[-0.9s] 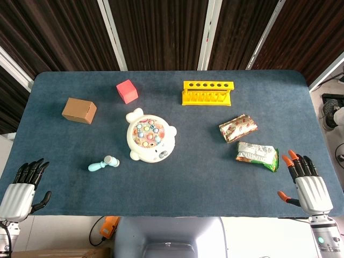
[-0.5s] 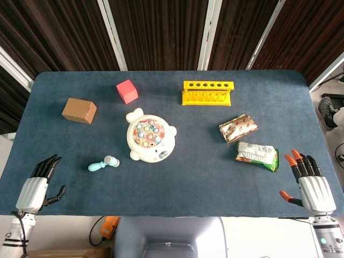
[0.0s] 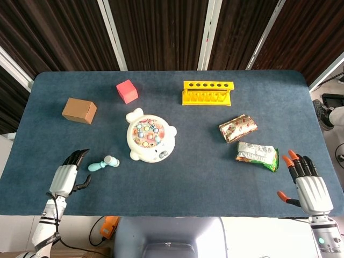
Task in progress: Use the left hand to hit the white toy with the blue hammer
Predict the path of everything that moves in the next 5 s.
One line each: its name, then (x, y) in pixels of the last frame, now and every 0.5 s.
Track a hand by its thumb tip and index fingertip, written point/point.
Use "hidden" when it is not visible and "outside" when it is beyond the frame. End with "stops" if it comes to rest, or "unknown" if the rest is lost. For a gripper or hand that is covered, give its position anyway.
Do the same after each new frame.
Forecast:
light blue toy hammer: (104, 163) (104, 163) (104, 163) (104, 163) (104, 163) (105, 164) (106, 163) (105, 162) (104, 156) (109, 146) (117, 136)
left robot hand: (90, 176)/(89, 149) (101, 170)/(101, 150) (104, 168)/(105, 153) (106, 167)/(107, 155) (108, 166)/(108, 155) (109, 166)/(109, 156) (109, 166)/(109, 155) (108, 165)/(106, 154) (105, 160)/(101, 147) (111, 149)/(106, 136) (119, 139)/(114, 126)

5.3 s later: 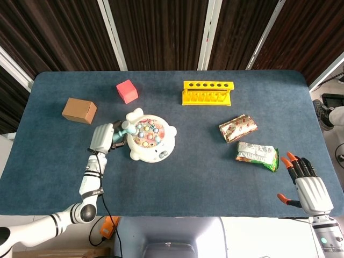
light blue toy hammer: (123, 132) (131, 132) (131, 133) (133, 134) (139, 134) (139, 135) (127, 143) (114, 153) (111, 158) (112, 161) (112, 161)
left robot hand: (126, 135)/(121, 122) (133, 135)/(131, 123) (134, 136)/(132, 124) (136, 136)/(133, 125) (141, 138)/(139, 125) (142, 138)/(140, 125) (129, 145)/(128, 133) (116, 155)/(114, 143) (113, 161)/(111, 148) (114, 163)/(113, 151) (113, 164)/(114, 151)

